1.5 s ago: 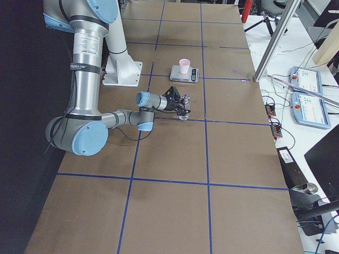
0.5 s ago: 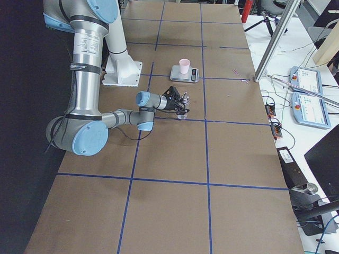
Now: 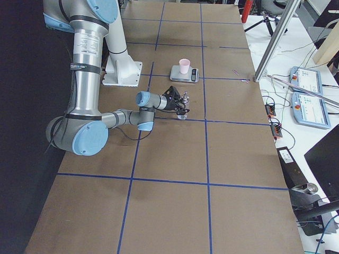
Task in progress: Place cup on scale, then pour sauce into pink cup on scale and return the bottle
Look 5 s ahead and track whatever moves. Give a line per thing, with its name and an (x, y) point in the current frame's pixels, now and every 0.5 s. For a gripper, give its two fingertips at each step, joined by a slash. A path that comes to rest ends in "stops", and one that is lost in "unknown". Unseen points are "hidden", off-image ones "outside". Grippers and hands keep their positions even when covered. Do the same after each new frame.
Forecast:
robot's right gripper: (185, 104)/(189, 111) (185, 104)/(189, 111) (185, 103)/(189, 111) (184, 103)/(189, 111) (183, 102)/(189, 112) (181, 103)/(187, 113) (177, 104)/(183, 114) (171, 106)/(177, 116) (162, 102)/(168, 112) (157, 96)/(162, 107) (161, 90)/(164, 103)

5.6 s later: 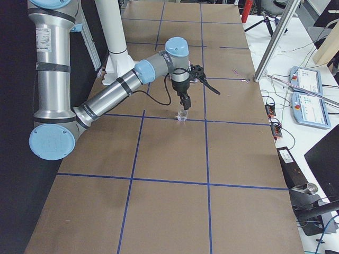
robot's right gripper: (180, 97)/(186, 110) (187, 129)/(196, 144) (173, 160)/(179, 178) (174, 167)/(179, 186) (177, 167)/(180, 185) (181, 166)/(184, 185) (186, 164)/(187, 183) (190, 171)/(191, 191) (190, 164)/(190, 183) stops

